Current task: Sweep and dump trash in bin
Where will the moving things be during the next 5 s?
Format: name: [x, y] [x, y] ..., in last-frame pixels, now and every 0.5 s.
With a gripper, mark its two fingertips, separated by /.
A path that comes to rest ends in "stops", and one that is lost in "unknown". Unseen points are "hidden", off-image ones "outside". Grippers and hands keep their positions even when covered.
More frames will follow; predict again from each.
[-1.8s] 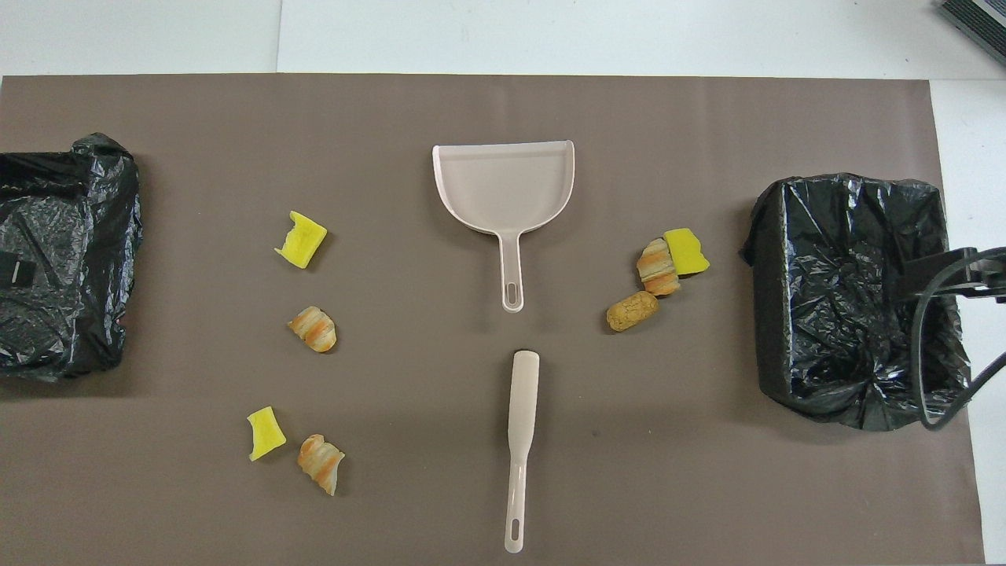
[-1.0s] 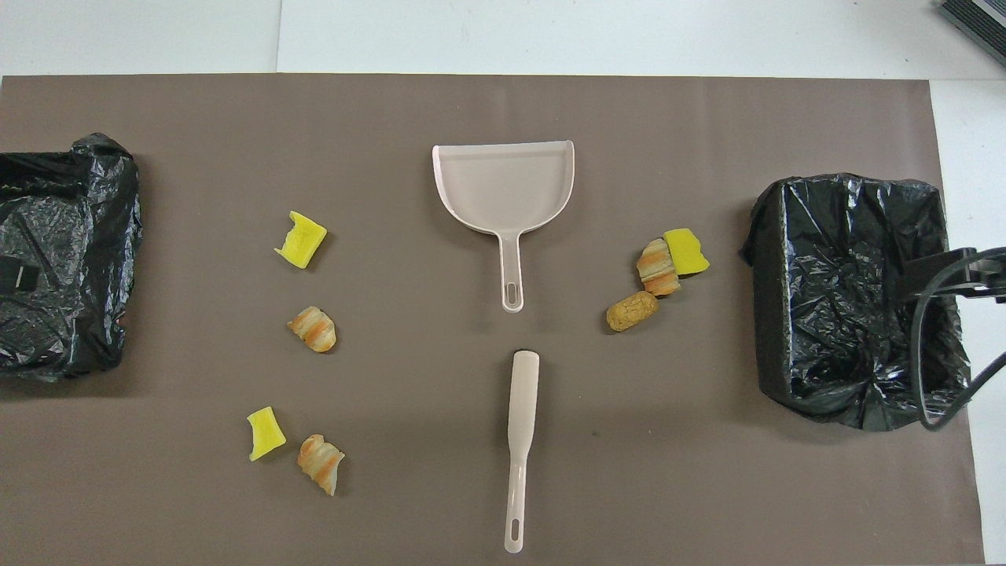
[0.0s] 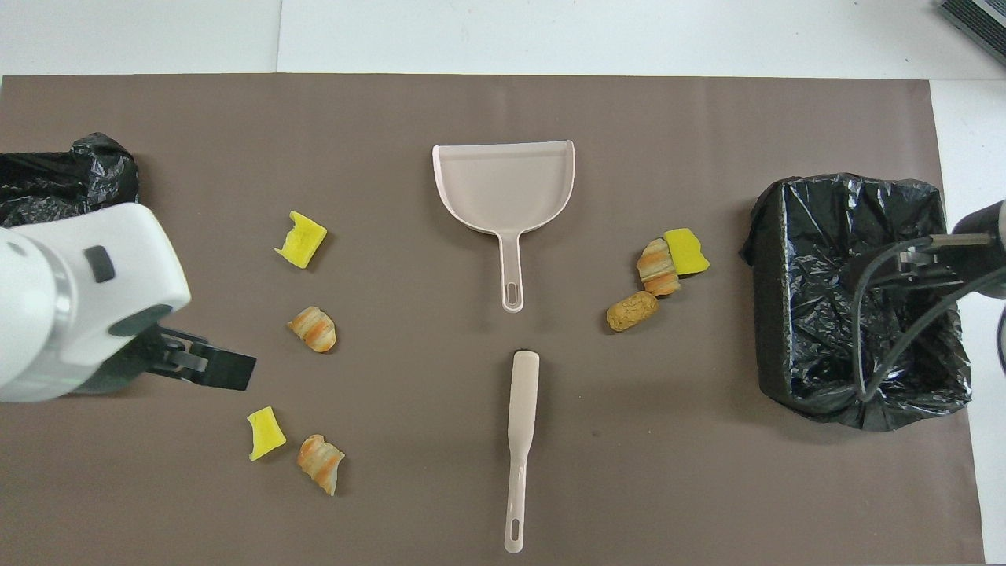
beige dustpan: [505, 198] [505, 198] [505, 198] [505, 198] [505, 198] [505, 198] [503, 198] [516, 183] [524, 186] [516, 264] [519, 318]
beige hand brush: [520, 447] [520, 447] [520, 447] [520, 447] [520, 447] [520, 447] [504, 449] [402, 468] [308, 490] [287, 501] [330, 449]
robot's left gripper: [230, 363]/[137, 337] [417, 448]/[341, 424] [509, 491]/[443, 475] [542, 497]/[480, 486] [541, 495]/[486, 485] [529, 495]/[497, 489] [505, 495]/[488, 492] [398, 499]/[380, 494] [310, 547]/[289, 552] [323, 540]/[307, 555] [378, 464]/[371, 481]
robot's right gripper: [940, 289]/[856, 287] [772, 226]/[701, 222] [655, 224]/[592, 217] [558, 249]/[499, 244] [547, 257]/[488, 258] [540, 266]/[487, 267] [521, 270]/[502, 271] [540, 258]/[521, 259] [575, 253]/[555, 260] [615, 309]/[603, 327] [616, 337]/[610, 357]

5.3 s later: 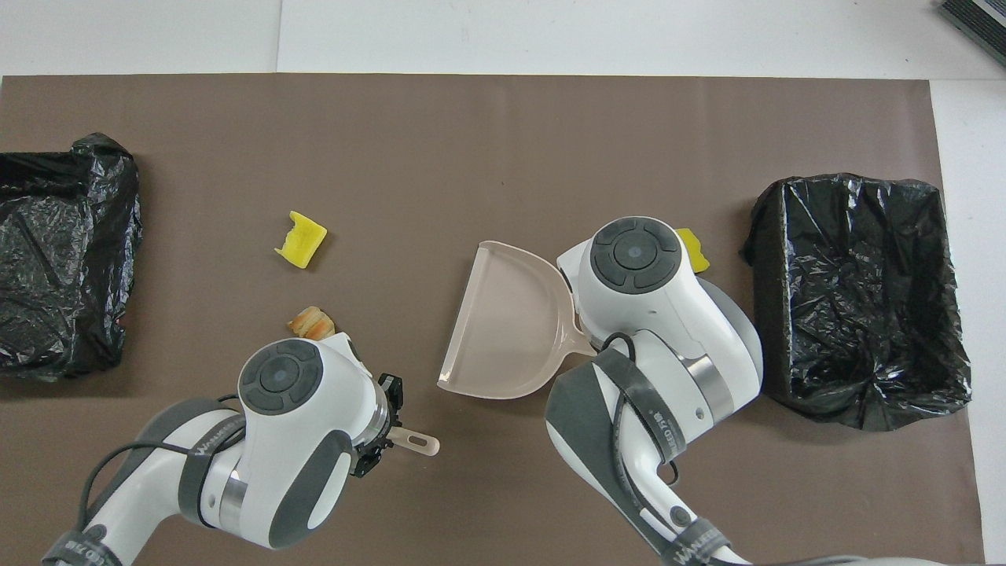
beige dustpan: [519, 325] [520, 344] [519, 349] [517, 348] [517, 347] [517, 347] [517, 347] [517, 347] [518, 351] [523, 368] [525, 382]
beige hand brush: [343, 420] [329, 337] [321, 312] [258, 263] [249, 300] [306, 336] [407, 374] [472, 404] [439, 400] [392, 453] [397, 482]
yellow sponge piece: [302, 239] [302, 239] [302, 239] [302, 239] [305, 240] [356, 267] [450, 297] [526, 314] [524, 327] [523, 337] [525, 351]
striped croissant piece: [313, 327] hidden hidden [316, 297] [316, 297] [359, 314] [450, 350] [512, 383] [513, 391] [521, 404] [527, 418]
yellow sponge piece: hidden hidden hidden [288, 307] [288, 307] [335, 339] hidden [413, 399] hidden [415, 399] [417, 399]
striped croissant piece: hidden hidden hidden [347, 336] [347, 336] [373, 362] [421, 398] hidden [433, 445] stops
robot's left gripper: [390, 423]/[383, 440] [378, 345]/[370, 361] [359, 342]/[344, 354] [270, 306]/[252, 310] [235, 347]/[219, 343] [296, 383]/[280, 379] [406, 423]/[389, 419] [476, 451]/[459, 447] [442, 447]/[423, 448] [412, 498]/[395, 507] [430, 512]/[415, 523]
robot's right gripper: [614, 340]/[609, 360] [614, 353]/[610, 373] [613, 360]/[609, 380] [607, 364]/[602, 383] [608, 365]/[602, 384] [608, 366]/[602, 385] [607, 366]/[602, 385] [607, 366]/[602, 385] [607, 365]/[603, 385] [612, 361]/[611, 382] [616, 373]/[616, 394]

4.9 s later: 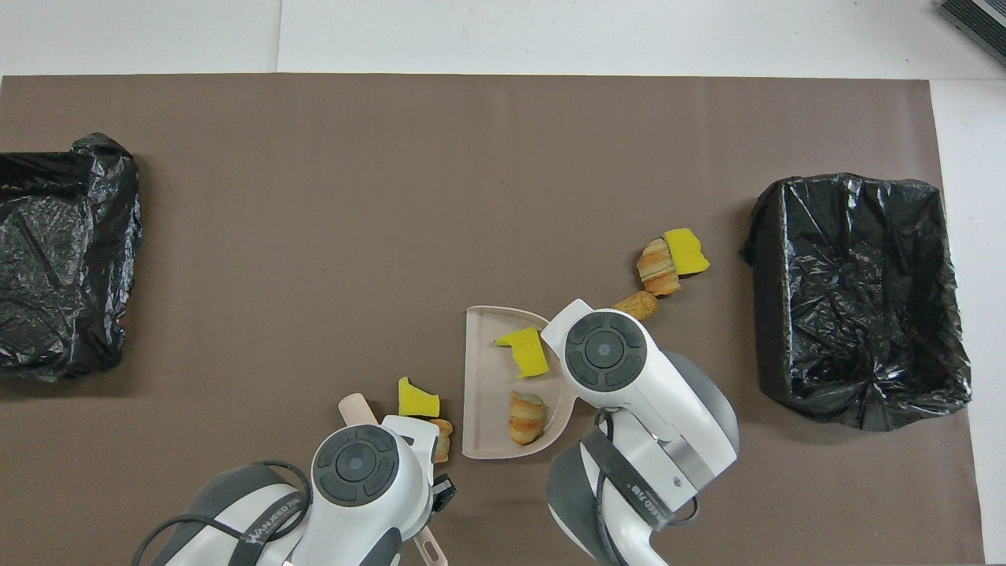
beige dustpan: [525, 382] [525, 382] [525, 382] [525, 382] [547, 364] [580, 332] [771, 283] [947, 283] [1001, 306] stops
beige hand brush: [396, 483] [400, 481] [478, 446] [457, 443] [417, 495] [427, 509] [443, 512] stops
yellow sponge piece: [525, 351] [525, 351] [534, 349] [536, 349] [557, 332] [594, 302] [790, 255] [972, 256] [1003, 275] [986, 277] [911, 284]
striped croissant piece: [527, 418] [527, 418] [538, 412] [539, 410] [553, 395] [583, 369] [770, 327] [950, 328] [1002, 347] [983, 352] [947, 351]
yellow sponge piece: [417, 399] [417, 399] [503, 377] [502, 374] [516, 355] [548, 322] [738, 274] [919, 275] [982, 298] [950, 315] [906, 309]
striped croissant piece: [435, 439] [435, 439] [498, 428] [500, 429] [507, 410] [531, 377] [711, 329] [889, 329] [963, 355] [929, 364] [898, 356]
robot's left gripper: [422, 515]/[406, 525] [452, 510]/[435, 514] [500, 489]/[482, 490] [471, 483]/[453, 485] [418, 556]/[400, 558] outside outside [460, 552]/[432, 553] [470, 502]/[407, 499] [368, 394]/[295, 388] [209, 306]/[119, 295]
robot's right gripper: [616, 373]/[616, 393] [617, 374]/[617, 394] [617, 374]/[617, 394] [617, 374]/[617, 394] [634, 366]/[633, 387] [706, 340]/[701, 362] [908, 307]/[902, 329] outside outside outside outside

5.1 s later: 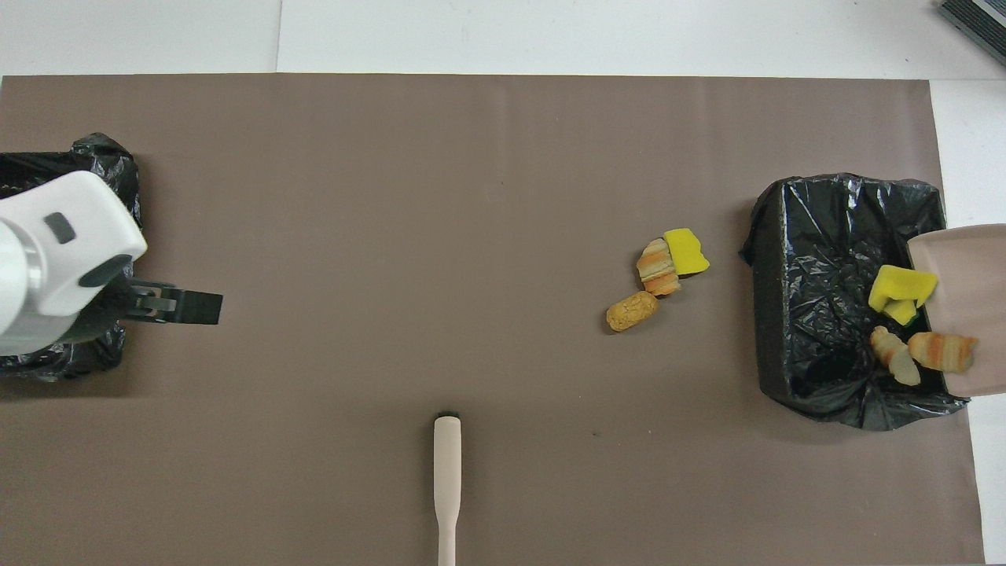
beige dustpan: [1003, 311] [992, 314] [958, 306] [781, 248] [688, 231] [493, 217] [439, 219] stops
striped croissant piece: [943, 351] [920, 351] hidden hidden hidden [920, 351] stops
robot's left gripper: [186, 301]/[93, 289] [103, 271]/outside [72, 265]/outside [66, 268]/outside [59, 269]/outside stops
robot's right gripper: outside outside outside [883, 314]/[865, 331] [664, 320]/[641, 324] [484, 304]/[464, 302] [439, 307]/[420, 305] [454, 298]/[414, 294] [545, 285]/[474, 281] [545, 414]/[472, 417] [504, 516]/[434, 517]

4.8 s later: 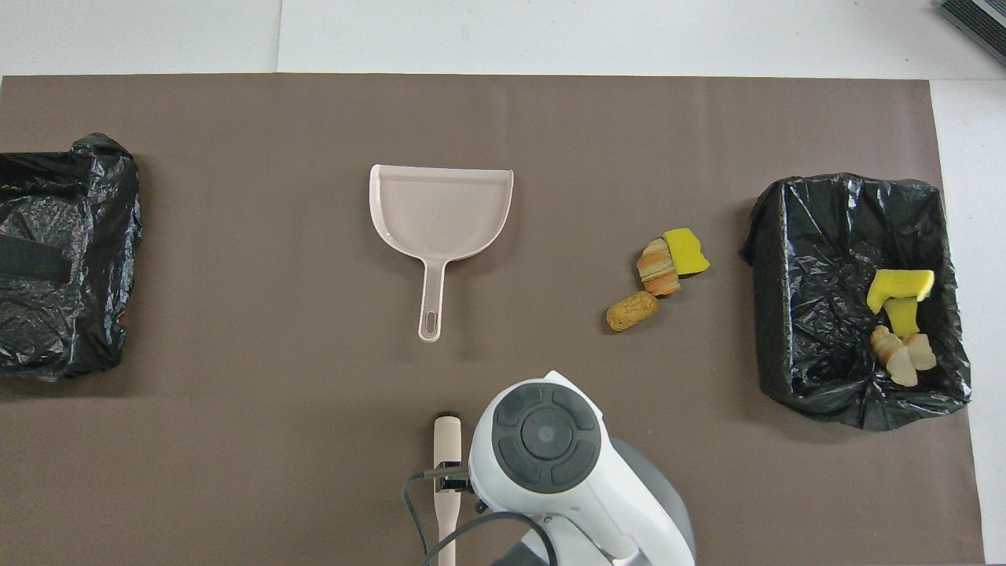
beige dustpan: [440, 220] [440, 220] [440, 220] [440, 220] [440, 220] [440, 220] [440, 220] [440, 219] [438, 212] [400, 236] [386, 305]
beige hand brush: [446, 509] [446, 509] [447, 510] [448, 512] [513, 467] [634, 383] [700, 332] [688, 324] [625, 353] [670, 347] [640, 372]
yellow sponge piece: [685, 252] [685, 252] [685, 252] [685, 252] [685, 252] [685, 252] [685, 252] hidden hidden [640, 294] [610, 321]
striped croissant piece: [657, 267] [657, 267] [657, 267] [657, 267] [657, 267] [657, 267] [657, 267] [647, 274] [575, 319] [573, 321] [562, 318]
golden brown nugget: [632, 311] [632, 311] [632, 311] [632, 311] [632, 311] [632, 311] [632, 311] [624, 316] [552, 366] stops
robot's left gripper: [54, 269]/outside [74, 272]/outside [126, 249]/[20, 233] [179, 186]/[83, 170] [282, 150]/[203, 133] [405, 200]/[341, 182] [457, 272]/[401, 259] [445, 276]/[413, 270] [427, 267]/[407, 263] [346, 290]/[330, 275] [302, 356]/[293, 335]
robot's right gripper: [536, 480]/[465, 484] [481, 540]/[416, 538] [477, 550]/[421, 547] [454, 555]/[437, 554] [492, 515]/[473, 512] [671, 404]/[652, 405] [749, 337]/[731, 342] [712, 344]/[695, 349] [637, 385]/[621, 389] [695, 382]/[677, 385] [689, 426]/[672, 430]

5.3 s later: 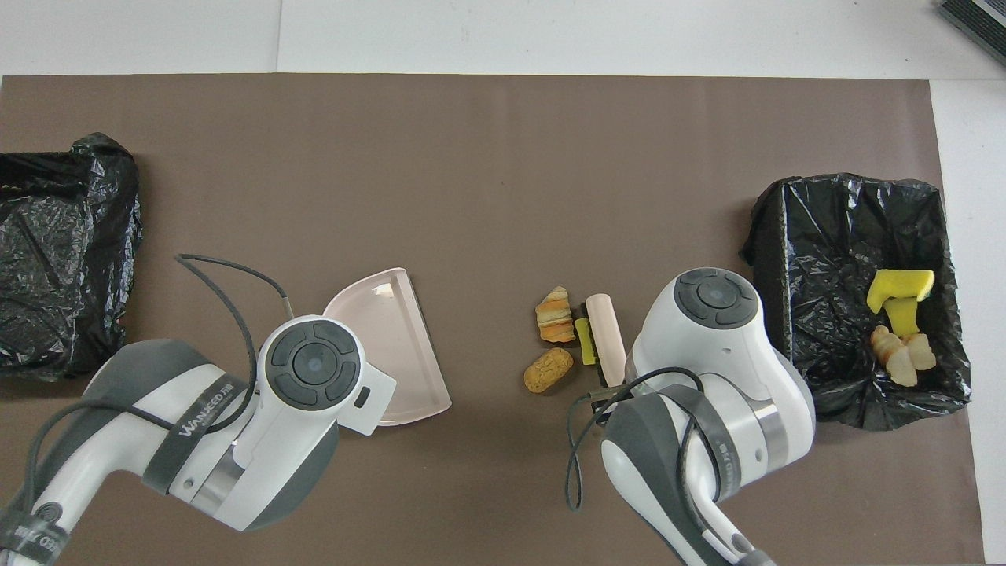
beige dustpan: [376, 352] [419, 363] [424, 363] [426, 363] [426, 363] [426, 363] [423, 365] [421, 364] [398, 355] [332, 320] [321, 316]
beige hand brush: [619, 390] [622, 371] [662, 356] [666, 342] [696, 331] [672, 351] [533, 405] [523, 409] [619, 390] [594, 414] [586, 418]
yellow sponge piece: [589, 340] [586, 322] [655, 285] [659, 292] [652, 291] [625, 293] [468, 332] [446, 349] [440, 326] [378, 291] [369, 286]
striped croissant piece: [555, 316] [538, 311] [538, 311] [538, 311] [538, 311] [528, 312] [432, 323] [411, 330] [396, 318] [334, 281] [324, 277]
golden brown nugget: [549, 369] [539, 371] [541, 371] [541, 371] [541, 371] [537, 372] [496, 385] [417, 387] [400, 360] [336, 325] [325, 321]
robot's left gripper: [304, 387]/[297, 365] [348, 389]/[344, 368] [352, 391]/[348, 370] [352, 392]/[348, 371] [352, 393]/[347, 372] [351, 394]/[346, 374] [349, 395]/[344, 375] [348, 395]/[344, 374] [314, 370]/[313, 348] [158, 316]/[155, 292] outside
robot's right gripper: [640, 424]/[624, 427] [633, 411]/[616, 413] [659, 393]/[642, 396] [694, 364]/[677, 369] [740, 360]/[723, 363] [641, 399]/[625, 402] [548, 443]/[532, 447] [549, 448]/[532, 452] [637, 424]/[619, 425] [569, 476]/[550, 477] [537, 491]/[520, 492]

